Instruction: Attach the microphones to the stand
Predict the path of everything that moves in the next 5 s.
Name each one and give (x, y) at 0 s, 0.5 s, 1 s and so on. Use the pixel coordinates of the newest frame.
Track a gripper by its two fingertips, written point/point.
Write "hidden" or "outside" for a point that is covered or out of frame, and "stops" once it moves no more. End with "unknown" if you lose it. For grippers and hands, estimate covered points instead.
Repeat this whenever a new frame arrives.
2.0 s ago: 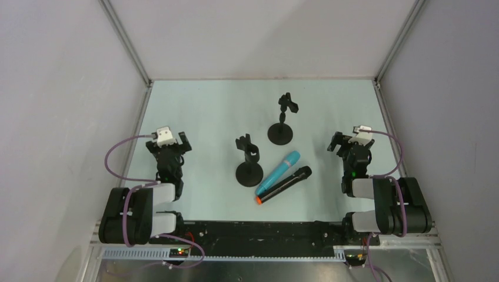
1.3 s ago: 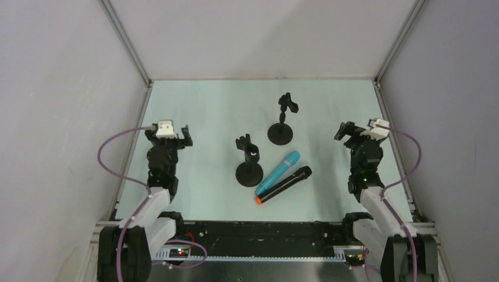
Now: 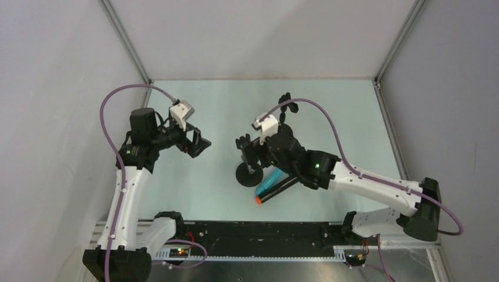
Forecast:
black microphone stand: (249, 162) (249, 162) (250, 162) (250, 161) (244, 160) (236, 161) stops
robot's left gripper: (195, 128)/(210, 142) (196, 126)/(211, 141) (199, 125)/(213, 140) (212, 137)/(219, 157) (218, 132)/(222, 155) (217, 136)/(217, 161) (224, 125)/(221, 150) (233, 133)/(226, 156) stops
robot's right gripper: (243, 156)/(264, 142) (238, 154)/(254, 143) (245, 152)/(253, 143) (246, 153)/(251, 142) (233, 148)/(236, 137) (233, 152)/(235, 139) (230, 156)/(231, 140) (244, 155)/(247, 129) (255, 155)/(265, 135) (285, 175)/(305, 185) (289, 179)/(302, 193)

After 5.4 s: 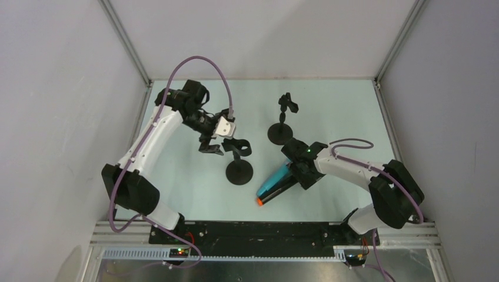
black microphone with orange tip: (285, 185) (286, 190) (289, 192) (291, 195) (290, 182) (288, 156) (285, 122) (285, 120) (291, 147) (288, 176) (283, 186)
robot's left gripper: (233, 131)/(224, 154) (230, 130)/(222, 153) (231, 130)/(223, 153) (233, 131)/(224, 153) (233, 137)/(227, 150) (233, 140)/(226, 153) (231, 138)/(227, 152) (230, 138)/(226, 160) (228, 131)/(225, 154) (219, 127)/(220, 150) (222, 131)/(221, 154)
robot's right gripper: (293, 172)/(302, 185) (294, 180)/(299, 185) (298, 178)/(305, 184) (298, 180)/(305, 185) (299, 172)/(307, 178) (293, 141)/(302, 144) (281, 108)/(293, 108) (281, 108)/(292, 107) (289, 127)/(299, 129) (293, 168)/(301, 172) (286, 172)/(295, 177)

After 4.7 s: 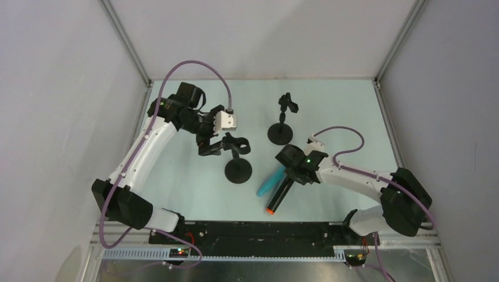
black microphone stand: (238, 160) (238, 160) (238, 160) (238, 160) (238, 160) (235, 159) (232, 157) stops
blue microphone: (278, 174) (277, 172) (262, 164) stops
robot's left gripper: (221, 130)/(221, 153) (220, 131)/(220, 154) (217, 129)/(218, 153) (215, 129)/(216, 153) (211, 126)/(214, 149) (218, 130)/(218, 155) (217, 125)/(216, 149) (218, 132)/(217, 156) (221, 140)/(220, 151) (221, 142)/(220, 149) (220, 135)/(219, 156)
robot's right gripper: (290, 172)/(298, 176) (285, 169)/(295, 175) (271, 147)/(289, 154) (238, 121)/(255, 125) (242, 140)/(257, 141) (248, 137)/(252, 137) (240, 137)/(243, 135) (235, 137)/(237, 135) (235, 135)/(237, 134) (233, 133)/(239, 128) (232, 135)/(241, 130)

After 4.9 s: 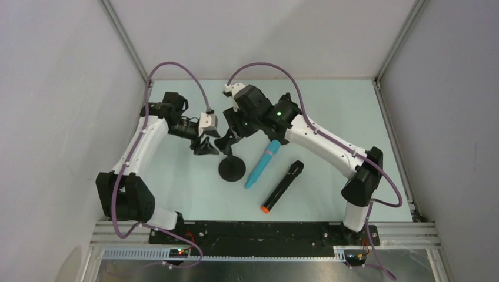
robot's left gripper: (221, 138)/(220, 153) (209, 134)/(210, 158) (210, 144)/(213, 162) (213, 138)/(220, 162) (217, 141)/(223, 164) (221, 133)/(225, 157) (226, 132)/(227, 157) (231, 127)/(231, 151) (229, 137)/(226, 161) stops
robot's right gripper: (232, 134)/(242, 128) (234, 134)/(239, 131) (236, 133)/(238, 133) (237, 141)/(242, 141) (242, 144)/(249, 144) (242, 146)/(249, 146) (245, 145)/(252, 146) (245, 143)/(252, 144) stops

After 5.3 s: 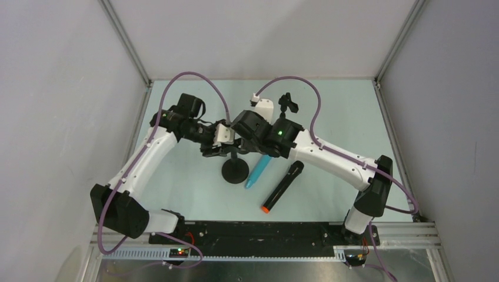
black microphone with orange tip: (283, 185) (283, 185) (283, 185) (283, 185) (282, 185) (281, 184) (280, 185) (280, 184) (271, 144) (257, 91) (257, 92)
robot's left gripper: (229, 140)/(227, 155) (229, 140)/(227, 155) (228, 140)/(227, 155) (227, 140)/(226, 155) (228, 135)/(226, 159) (221, 131)/(221, 156) (220, 134)/(221, 158) (222, 138)/(222, 153) (222, 139)/(222, 152) (223, 134)/(222, 157) (214, 133)/(216, 156)
robot's right gripper: (246, 142)/(256, 143) (270, 139)/(285, 143) (277, 179)/(292, 183) (277, 180)/(289, 184) (281, 175)/(292, 180) (281, 175)/(290, 179) (281, 175)/(290, 179) (281, 172)/(289, 176) (272, 138)/(283, 140) (249, 85)/(262, 83) (250, 84)/(263, 83)

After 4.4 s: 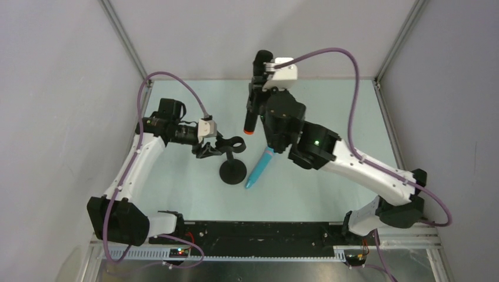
black microphone with orange tip: (257, 90) (257, 92) (257, 94) (258, 94) (264, 92) (264, 94) (263, 95) (268, 110) (276, 131) (286, 157) (285, 174)
robot's left gripper: (223, 137)/(223, 154) (218, 133)/(219, 156) (214, 136)/(215, 159) (223, 134)/(222, 157) (223, 136)/(222, 158) (224, 133)/(223, 155) (224, 137)/(223, 152) (224, 138)/(223, 152) (221, 137)/(222, 159) (204, 129)/(210, 149) (210, 126)/(214, 146)
robot's right gripper: (252, 83)/(265, 83) (250, 84)/(263, 83) (251, 86)/(263, 84) (253, 87)/(265, 86) (261, 84)/(273, 84) (260, 86)/(272, 86) (259, 87)/(271, 87) (247, 91)/(259, 90) (250, 93)/(262, 92) (286, 141)/(295, 143) (280, 165)/(288, 169)

